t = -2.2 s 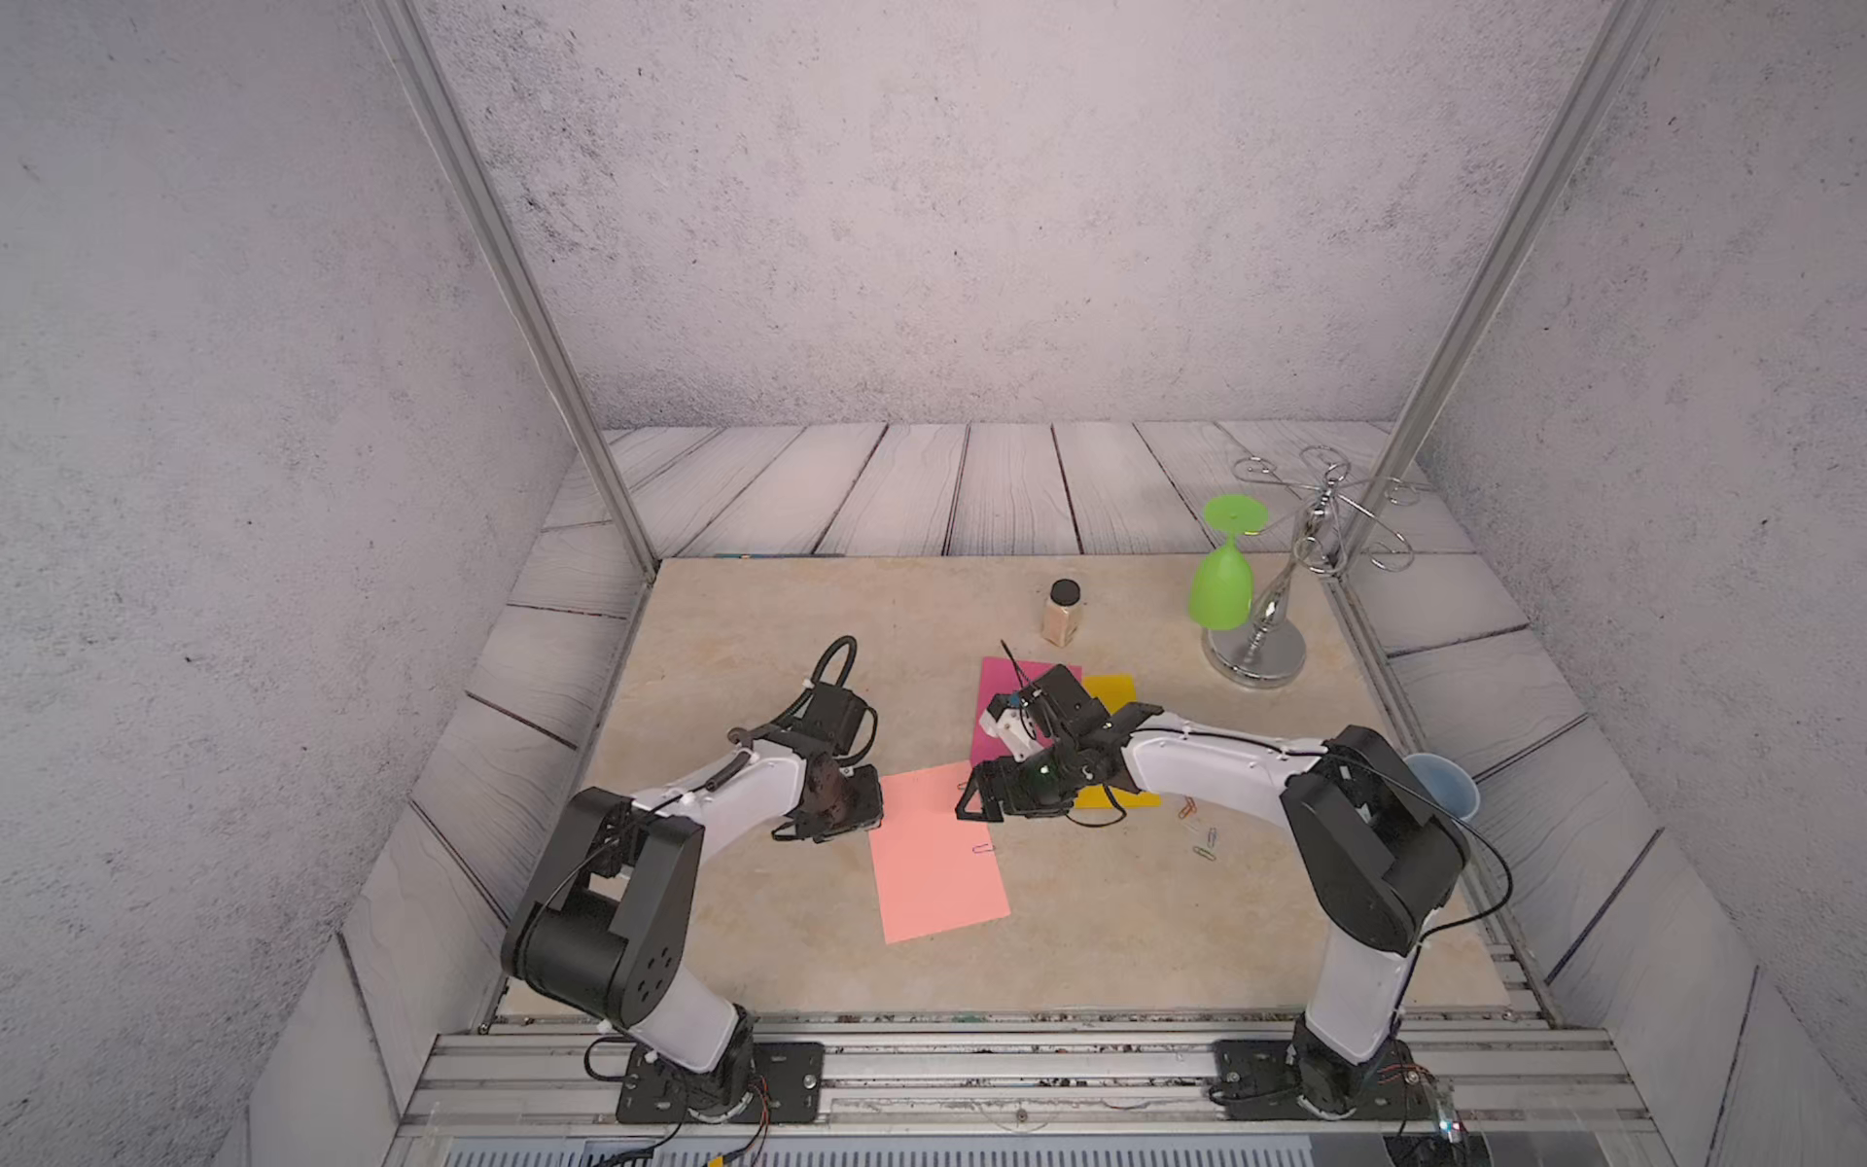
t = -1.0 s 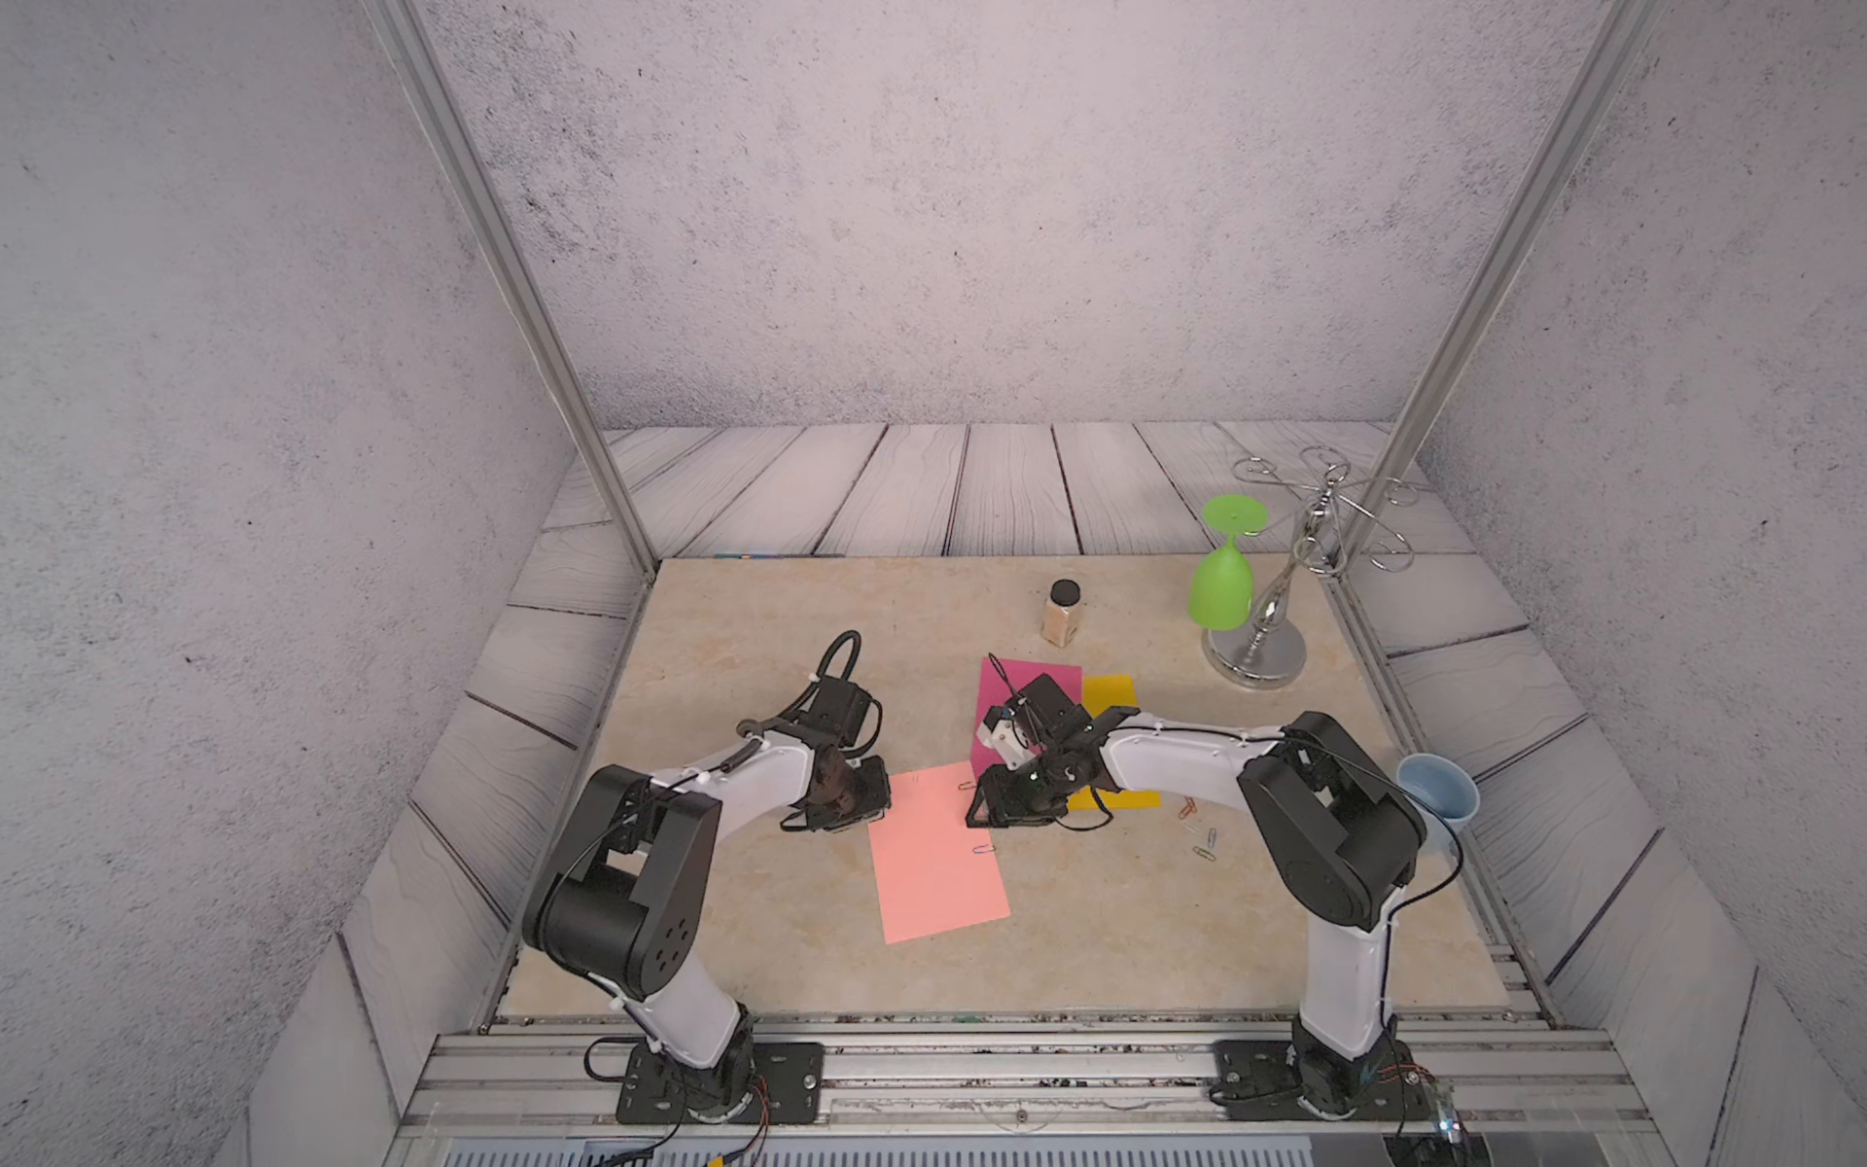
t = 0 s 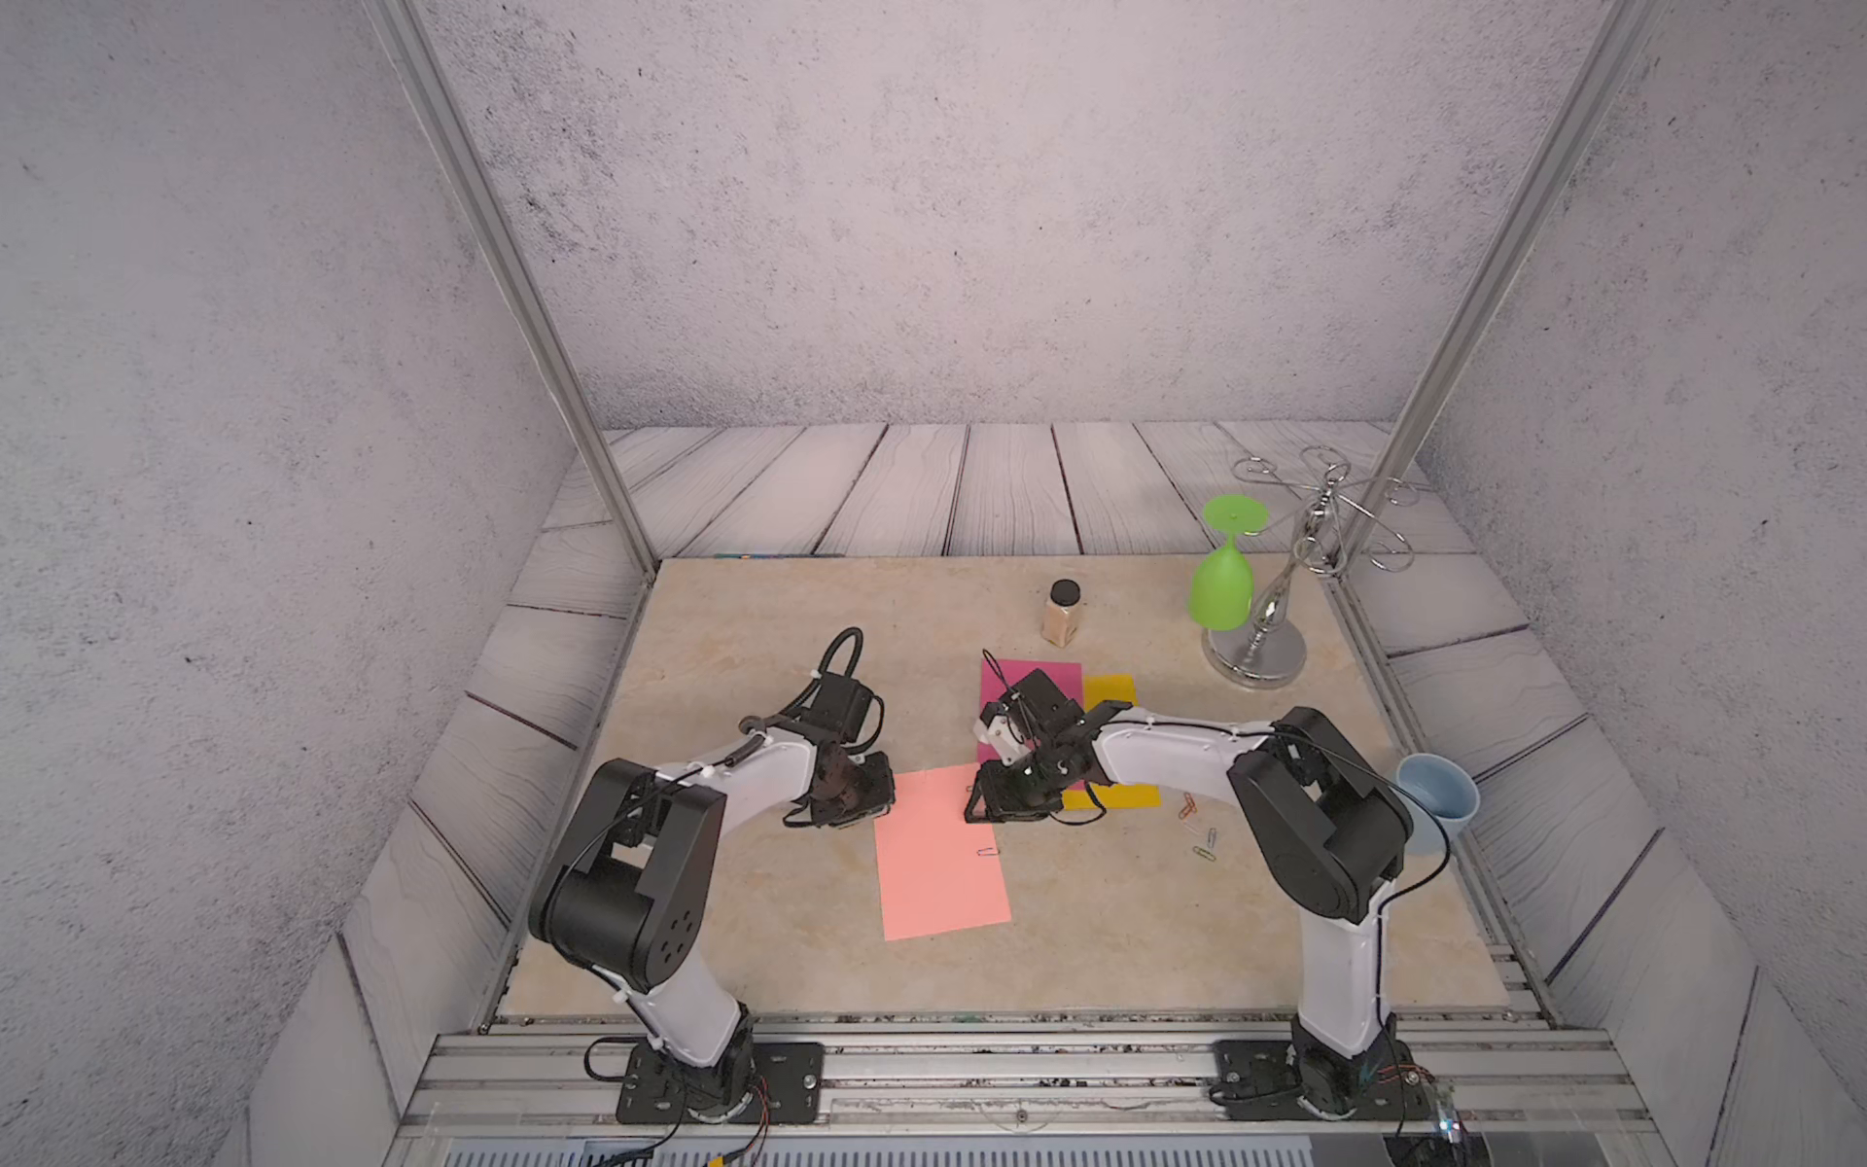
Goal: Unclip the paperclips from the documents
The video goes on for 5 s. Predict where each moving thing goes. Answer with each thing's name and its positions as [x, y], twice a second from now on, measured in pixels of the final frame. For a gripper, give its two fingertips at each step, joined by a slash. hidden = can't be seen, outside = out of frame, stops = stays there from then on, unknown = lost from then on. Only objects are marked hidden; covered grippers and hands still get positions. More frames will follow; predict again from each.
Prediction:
salmon pink paper sheet: [939, 849] [942, 846] [942, 837] [941, 835] [937, 837] [944, 842] [954, 807] [959, 790] stops
robot's left gripper: [873, 813]/[889, 808] [877, 811]/[894, 805] [883, 809]/[900, 802] [891, 807]/[908, 799] [893, 807]/[910, 799] [889, 813]/[906, 805] [872, 788]/[892, 779] [885, 747]/[916, 734] [916, 729]/[940, 717] [936, 712]/[949, 707] [941, 709]/[947, 707]
robot's right gripper: [965, 819]/[988, 818] [962, 819]/[985, 818] [942, 814]/[979, 815] [924, 817]/[967, 817] [923, 822]/[959, 822] [941, 829]/[958, 829] [953, 795]/[965, 796] [973, 769]/[981, 771] [968, 761]/[972, 762] [964, 765]/[967, 766] [963, 778]/[967, 779]

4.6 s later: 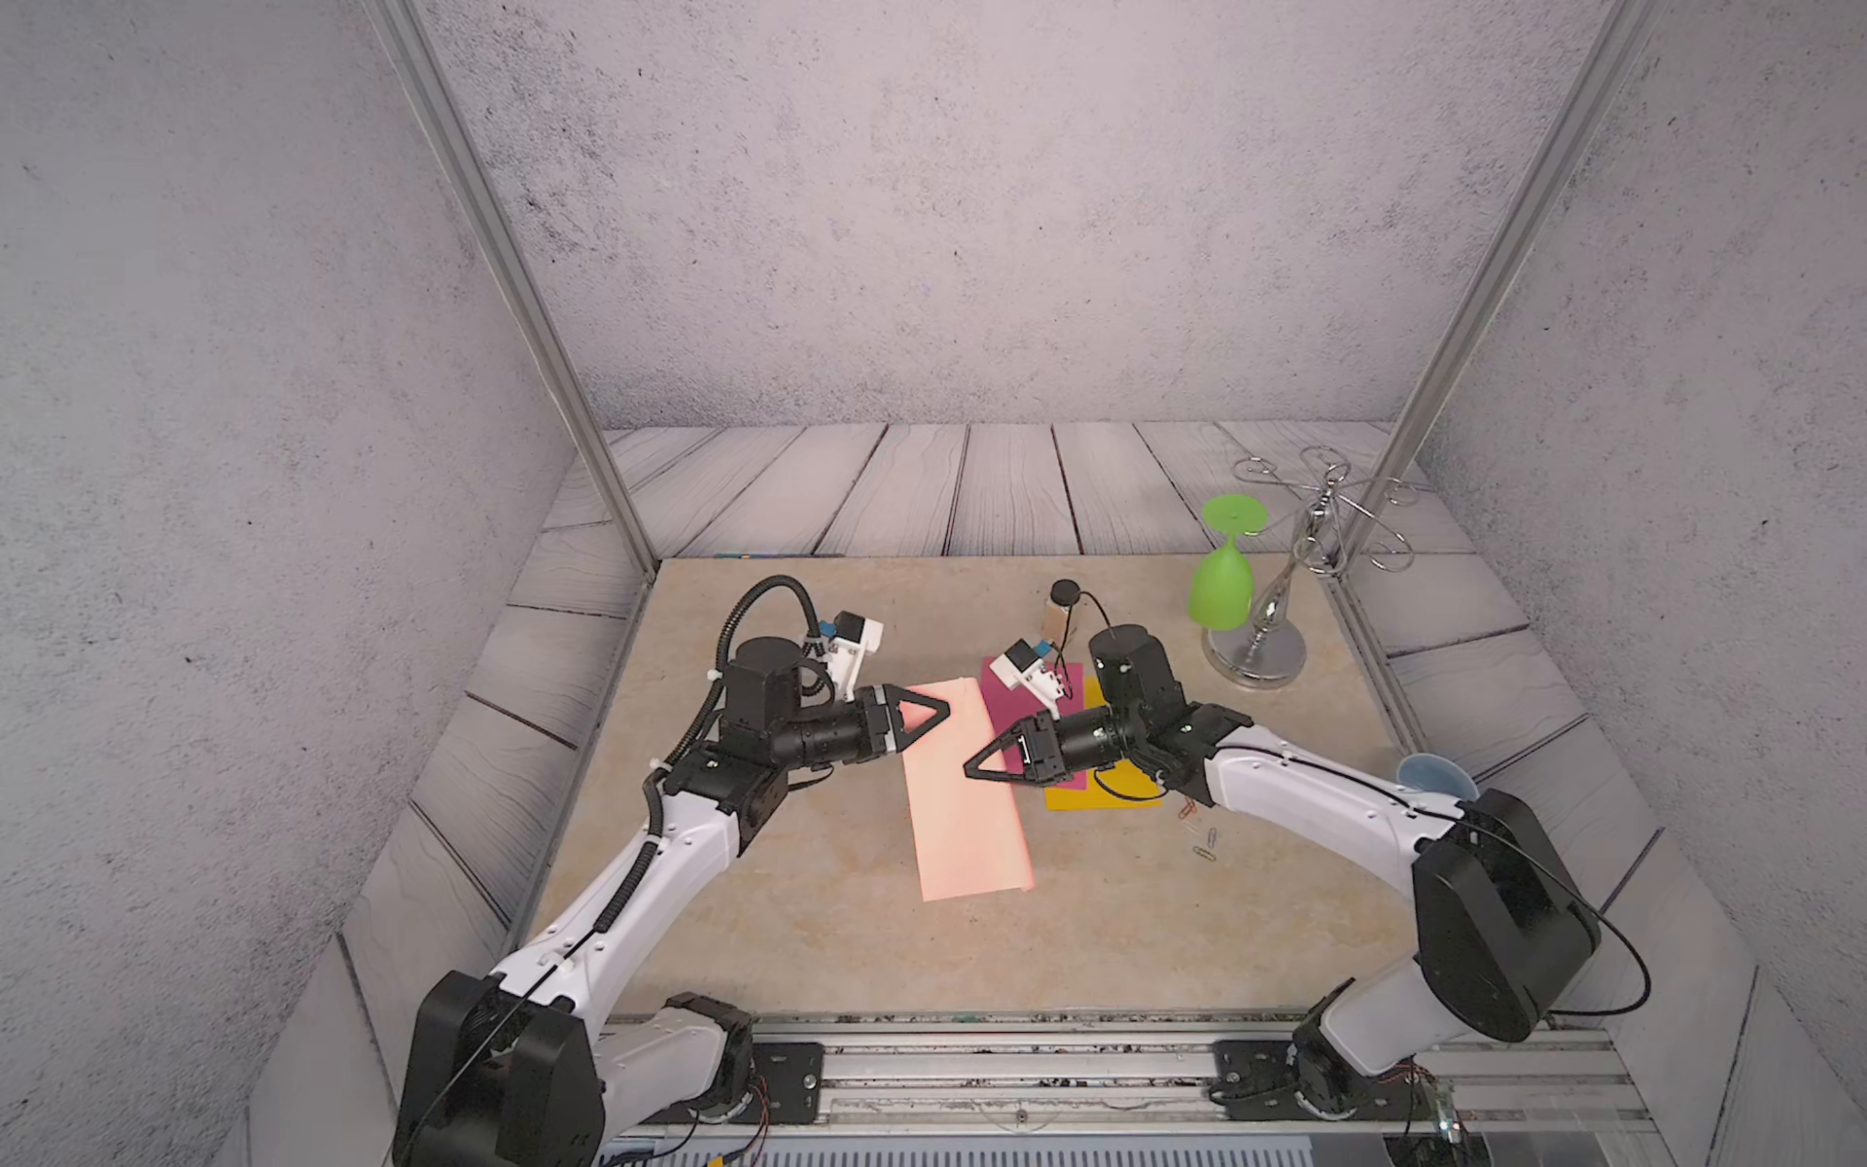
salmon pink paper sheet: [966, 788] [963, 794] [961, 800] [933, 767] [922, 785] [926, 816] [929, 818] [930, 800] stops
green paperclip: hidden hidden hidden [989, 697] [995, 735] [1009, 775] [1019, 789] stops
blue paperclip: hidden hidden hidden [971, 779] [960, 808] [968, 846] [970, 851] [969, 835] stops
robot's left gripper: [937, 711]/[948, 707] [942, 711]/[948, 708] [945, 711]/[946, 711] [942, 698]/[943, 698] [942, 724]/[943, 725] [961, 763]/[962, 764] stops
robot's right gripper: [966, 770]/[969, 772] [961, 778]/[964, 778] [958, 784]/[969, 784] [987, 784]/[1018, 767] [1022, 766]/[1046, 723] [1001, 759]/[1011, 720] [976, 769]/[978, 747] stops

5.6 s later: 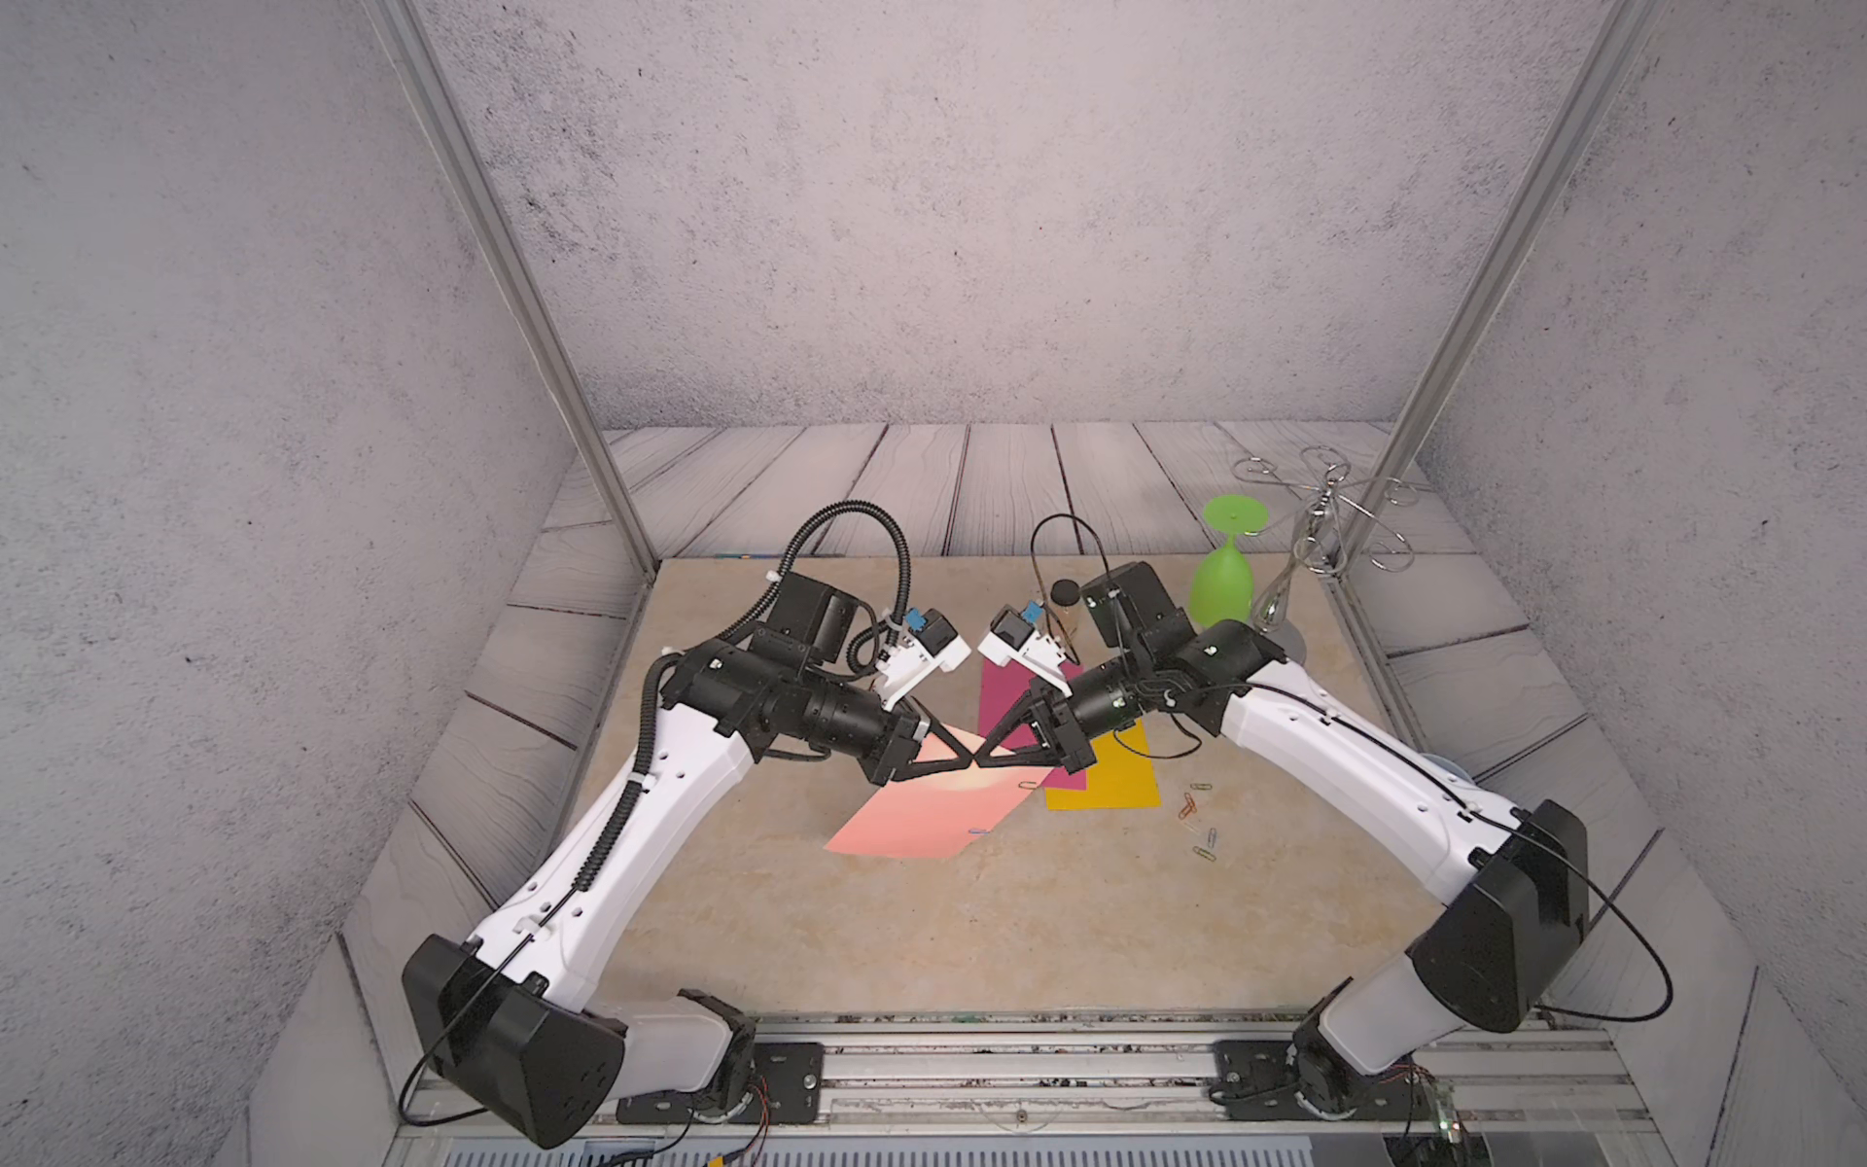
salmon pink paper sheet: [936, 796] [941, 798] [944, 800] [936, 801] [928, 802] [926, 796] [927, 786] [924, 774] [925, 759] [947, 739] [967, 730]
green paperclip: [1030, 785] [1033, 786] [1034, 787] [1025, 785] [1016, 783] [1011, 772] [1007, 755] [1001, 739] [999, 719] [1022, 695] [1045, 684]
blue paperclip: [977, 831] [984, 840] [987, 845] [976, 841] [964, 836] [960, 829] [958, 817] [954, 804] [957, 785] [991, 761] [1019, 751]
robot's left gripper: [969, 762]/[970, 763] [972, 760]/[973, 761] [972, 764]/[973, 765] [968, 774]/[969, 775] [965, 763]/[966, 764] [963, 748]/[964, 749] [964, 741]/[965, 742] [958, 731]/[960, 731] [949, 706]/[950, 706] [967, 680]/[968, 681] [982, 667]/[983, 667]
robot's right gripper: [977, 759]/[977, 757] [980, 756]/[980, 754] [984, 750]/[984, 748] [988, 736]/[988, 734] [1097, 731]/[1098, 731] [1186, 793]/[1187, 793] [1197, 816]/[1202, 819] [1192, 814]/[1212, 824] [1155, 771]/[1179, 780] [1073, 740]/[1094, 727] [1036, 726]/[1046, 697]

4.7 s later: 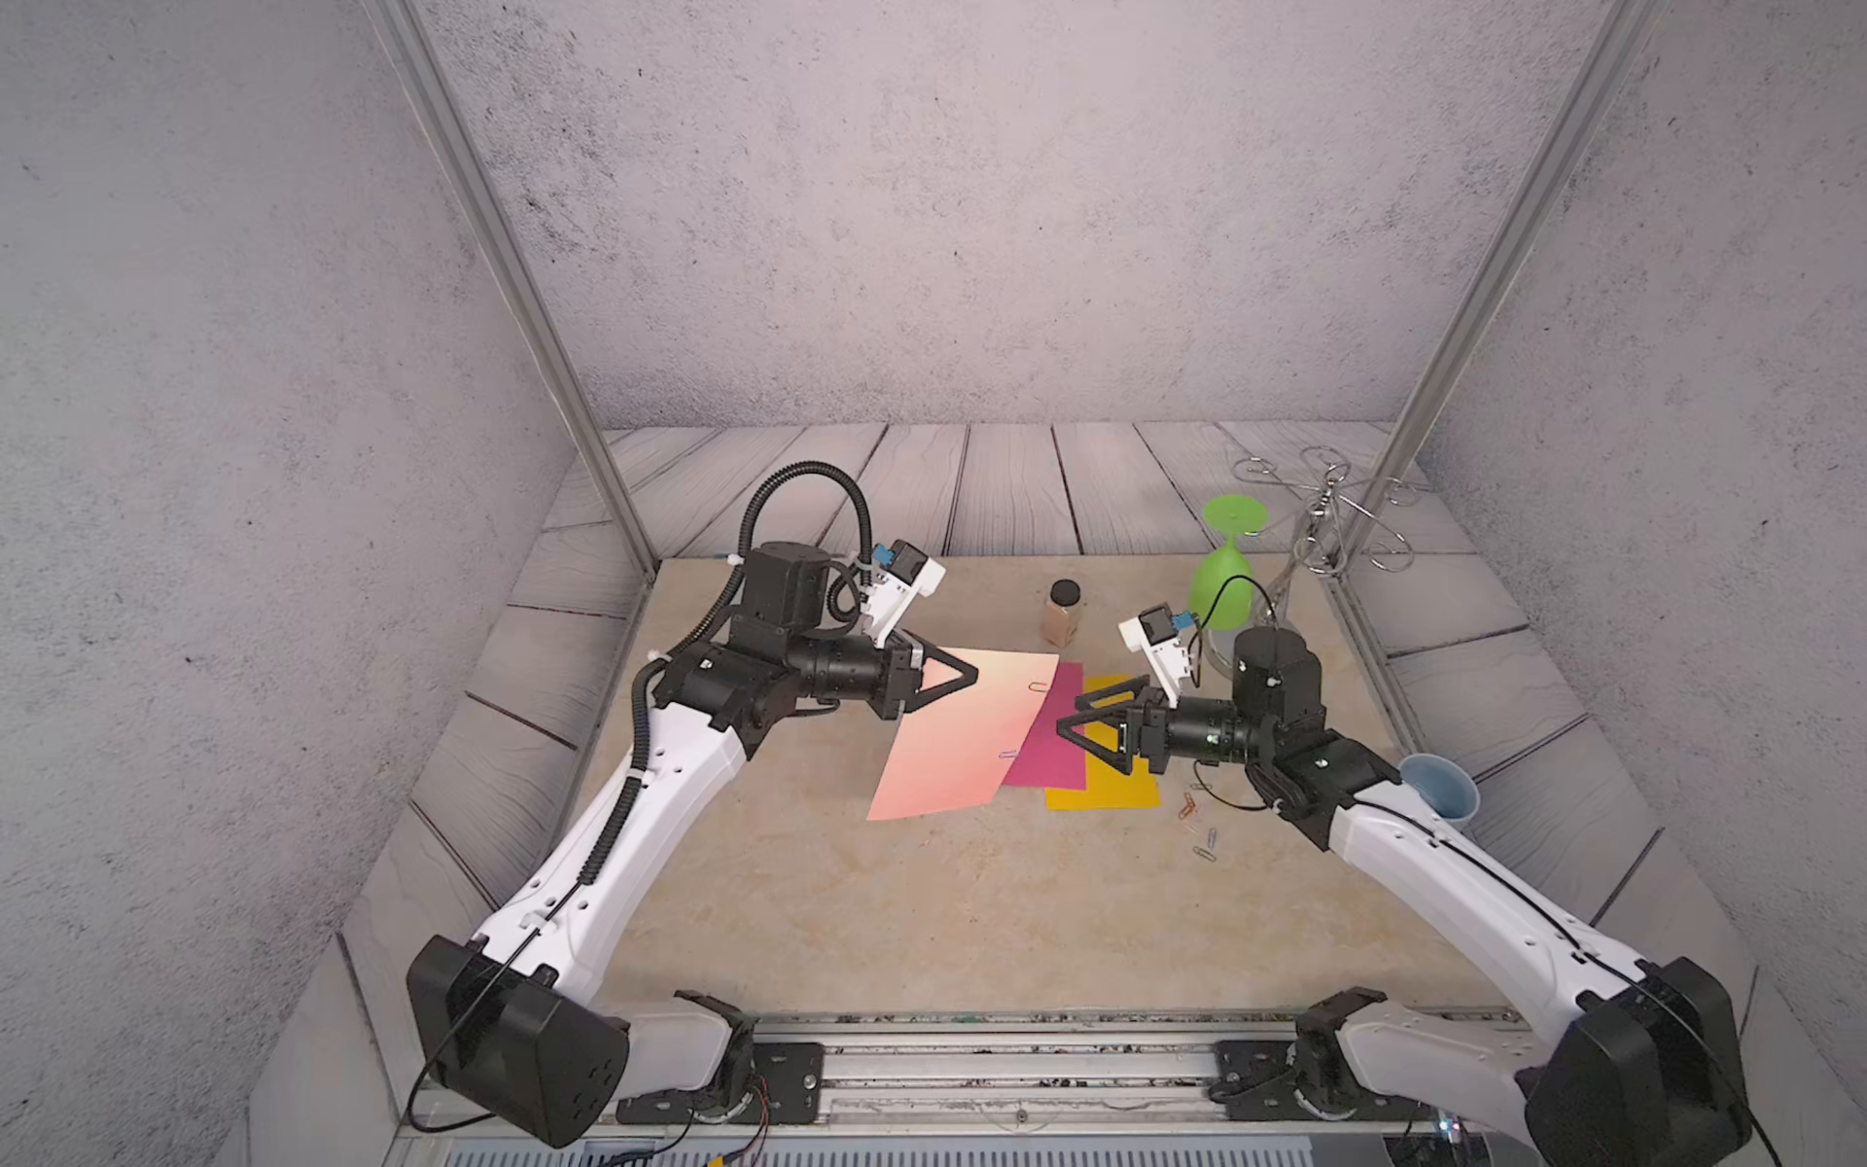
robot's right gripper: [1059, 724]/[1077, 704] [1024, 729]/[1029, 701] [1025, 708]/[1025, 699] [1025, 703]/[1025, 703] [1029, 703]/[1029, 702] [1029, 700]/[1029, 698] [1029, 706]/[1029, 687] [1033, 692]/[1033, 683] stops

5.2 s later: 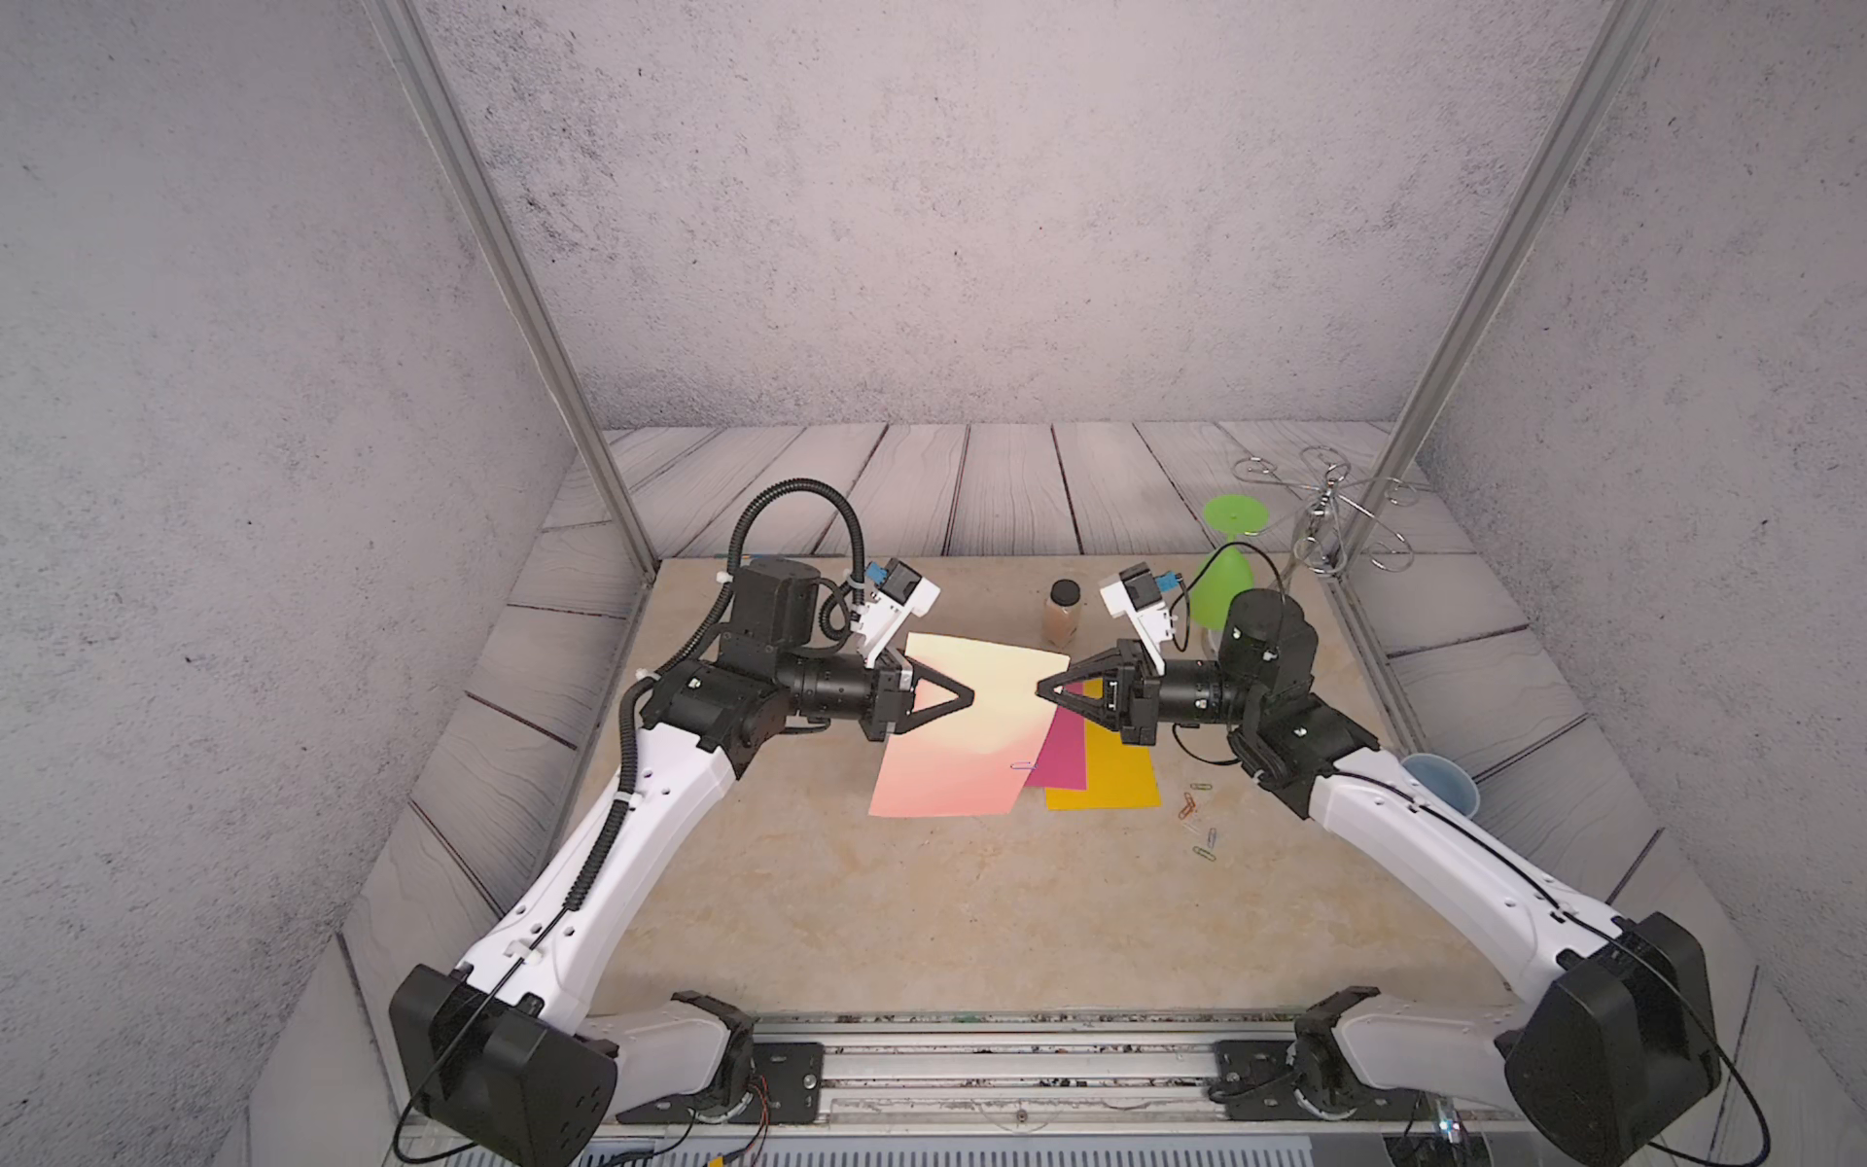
green paperclip: [1044, 686] [1047, 689] [1053, 683] [1071, 674] [1156, 749] [1186, 799] [1193, 826] stops
robot's right gripper: [1040, 686]/[1040, 685] [1042, 686]/[1042, 684] [1050, 681]/[1050, 679] [1068, 674]/[1068, 672] [1161, 746]/[1162, 746] [1189, 808]/[1191, 809] [1197, 824]/[1201, 827] [1196, 825]/[1213, 835] [1146, 772]/[1181, 780] [1078, 721]/[1095, 700] [1050, 704]/[1053, 687]

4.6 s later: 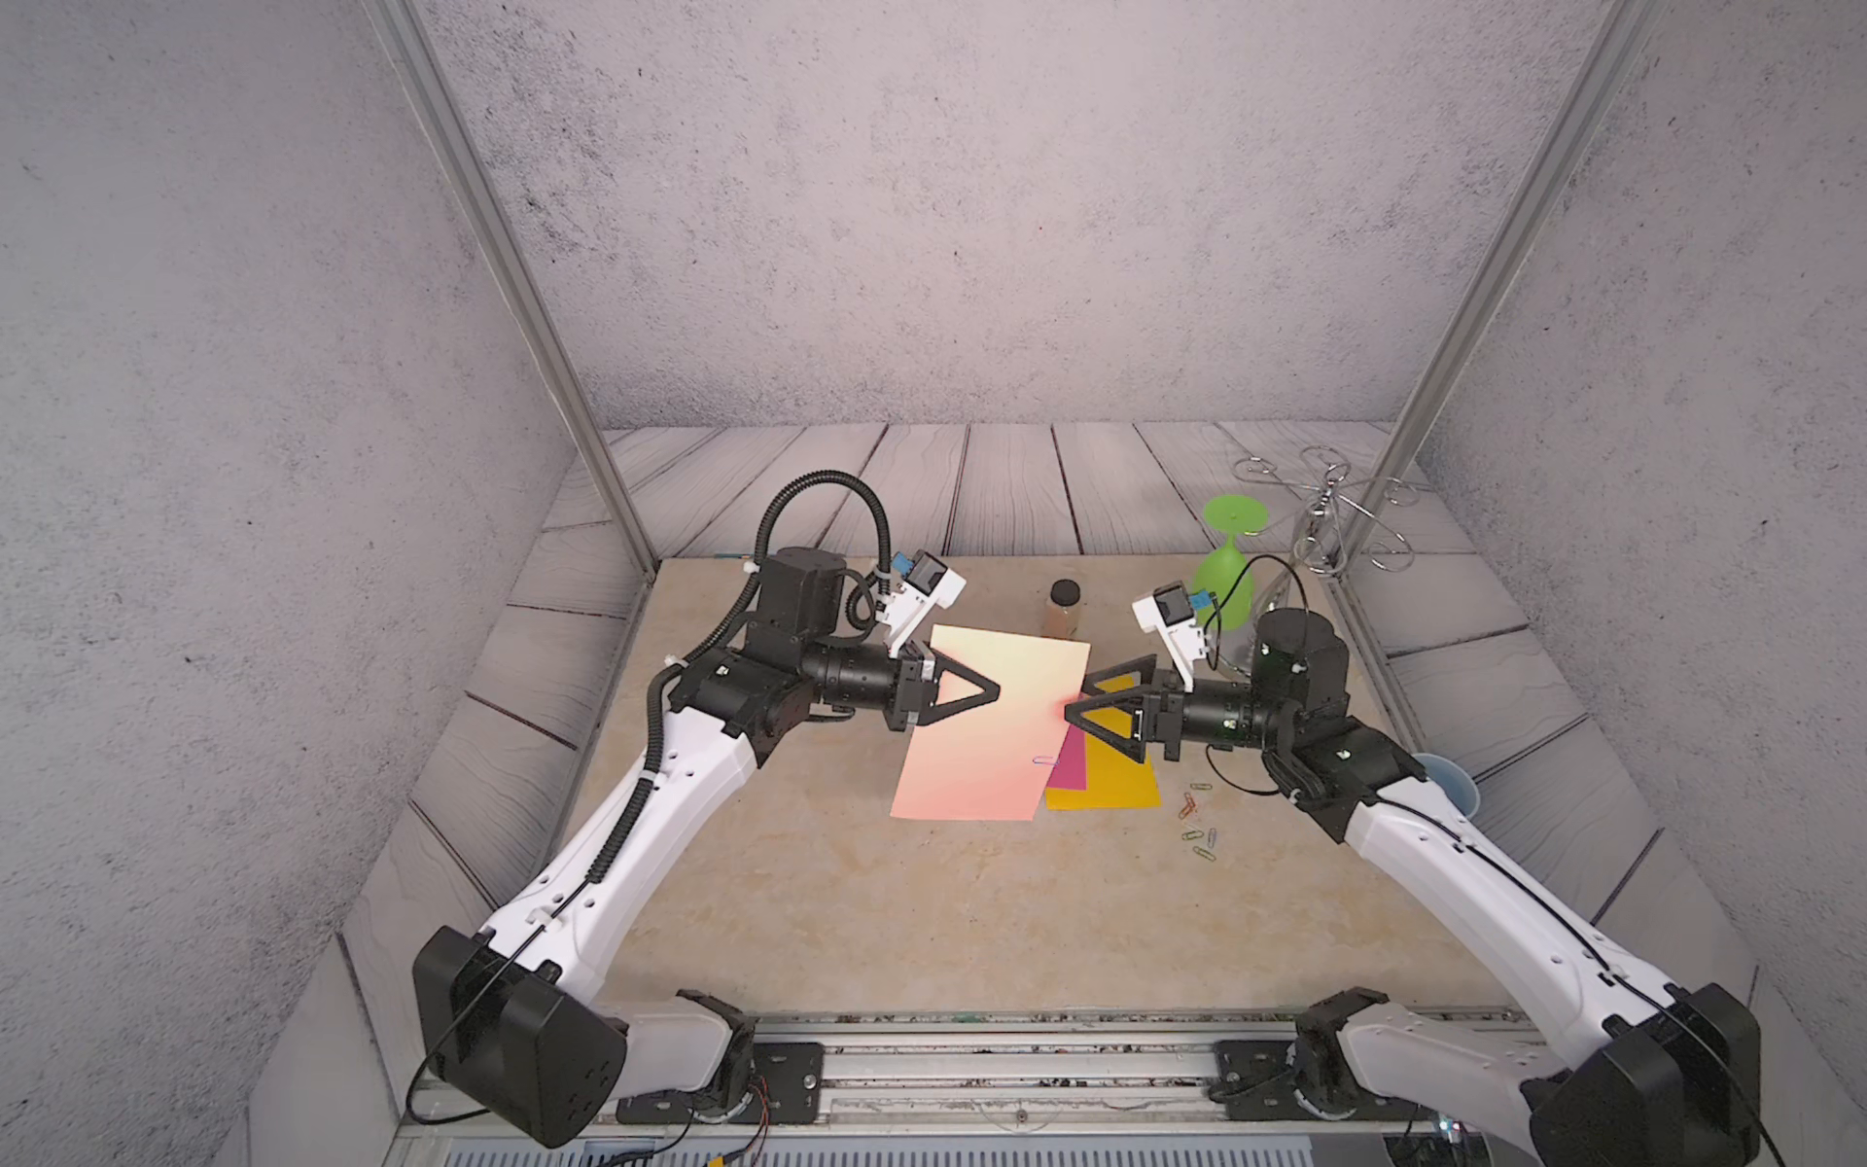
salmon pink paper sheet: [989, 724] [998, 722] [1005, 728] [1008, 717] [1014, 702] [1019, 694] stops
blue paperclip: [1041, 761] [1048, 760] [1056, 770] [1060, 761] [1069, 744] [1074, 733] stops
robot's right gripper: [1067, 709]/[1080, 685] [1049, 698]/[1050, 686] [1046, 694]/[1046, 693] [1051, 685]/[1051, 684] [1066, 663]/[1066, 662] [1068, 653]/[1068, 652] [1063, 694]/[1065, 679] [1059, 717]/[1059, 707] stops

